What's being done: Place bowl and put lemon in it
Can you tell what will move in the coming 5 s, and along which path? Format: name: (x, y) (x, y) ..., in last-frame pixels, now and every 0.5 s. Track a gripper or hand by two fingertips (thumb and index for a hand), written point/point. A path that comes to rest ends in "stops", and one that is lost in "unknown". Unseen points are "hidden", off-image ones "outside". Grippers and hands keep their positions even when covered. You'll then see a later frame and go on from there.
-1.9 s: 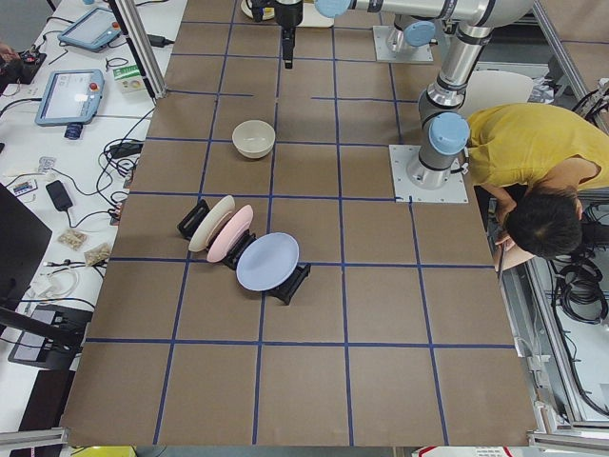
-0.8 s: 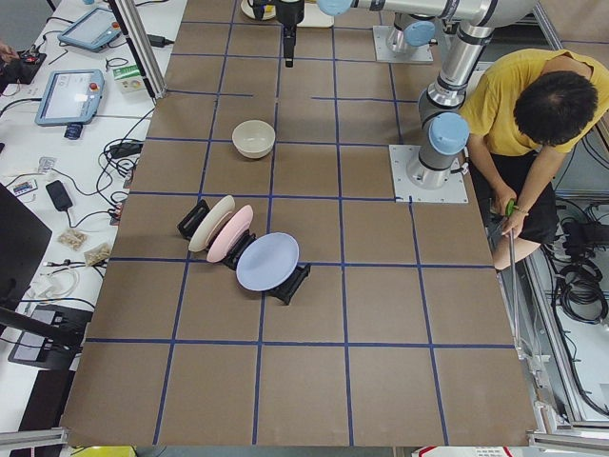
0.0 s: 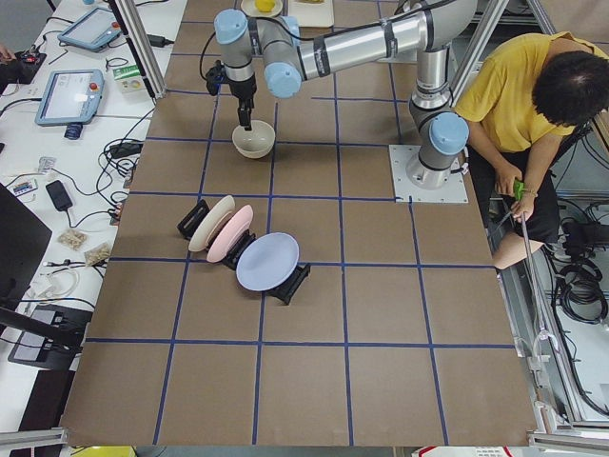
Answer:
cream bowl: (253, 139) (253, 139) (253, 139) (253, 139) (253, 139) (252, 138) (251, 136) (252, 121) (260, 107) (267, 93) (271, 87)
green-handled reacher tool: (531, 265) (532, 266) (532, 267) (532, 268) (531, 268) (529, 268) (529, 268) (533, 265) (552, 221) (571, 177) hidden
hand of person in yellow on the left: (521, 182)/(513, 195) (518, 185)/(511, 198) (516, 187)/(510, 200) (516, 187)/(509, 201) (516, 187)/(509, 201) (516, 188)/(509, 201) (516, 187)/(509, 201) (518, 184)/(511, 197) (521, 171)/(521, 183) (525, 157)/(530, 169) outside
hand of person in yellow on the right: (516, 206)/(512, 215) (515, 207)/(511, 216) (514, 209)/(510, 217) (514, 209)/(510, 219) (513, 209)/(509, 219) (511, 209)/(507, 218) (511, 209)/(508, 218) (514, 206)/(510, 214) (526, 184)/(521, 194) (537, 162)/(532, 173) (548, 124)/(544, 134)
robot's left gripper: (249, 130)/(251, 109) (247, 156)/(248, 135) (253, 163)/(254, 143) (251, 165)/(253, 146) (252, 161)/(252, 150) (252, 157)/(252, 157) (251, 156)/(251, 156) (255, 139)/(255, 139) (269, 103)/(269, 103) (272, 102)/(272, 102) (274, 105)/(274, 104)
robot's right gripper: outside outside outside outside (260, 7)/outside (260, 12)/(259, 0) (261, 12)/(260, 3) (262, 2)/outside outside (260, 9)/(262, 0) (260, 26)/(263, 18)

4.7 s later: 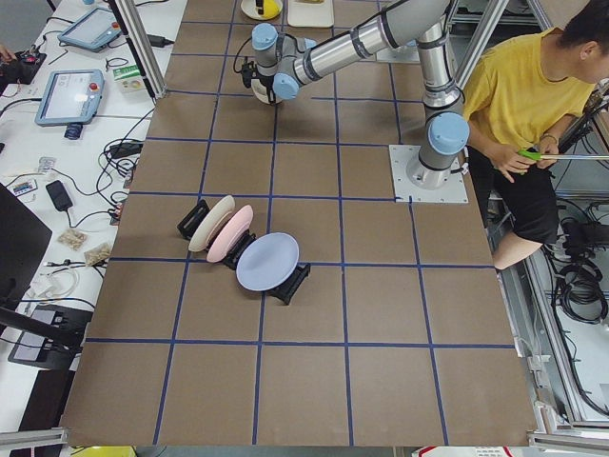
yellow lemon: (268, 8) hidden hidden hidden (271, 79) (271, 83) (271, 87) stops
hand of person in yellow on the right: (542, 152)/(538, 164) (554, 99)/(549, 108) (561, 63)/(557, 71) outside outside outside outside outside outside outside outside
robot's left gripper: (272, 103)/(272, 103) (270, 107)/(270, 98) (259, 115)/(260, 95) (258, 118)/(262, 99) (261, 117)/(264, 98) (263, 117)/(266, 98) (266, 115)/(269, 95) (279, 97)/(281, 77) (286, 85)/(288, 66) (288, 80)/(291, 61) (287, 80)/(290, 61)
robot's right gripper: (260, 16)/(262, 8) (260, 35)/(262, 27) (257, 55)/(260, 47) (258, 73)/(261, 65) (261, 83)/(265, 76) (265, 92)/(269, 84) (266, 93)/(270, 83) (265, 82)/(270, 70) (258, 49)/(265, 38) (284, 27)/(289, 14) (312, 4)/outside

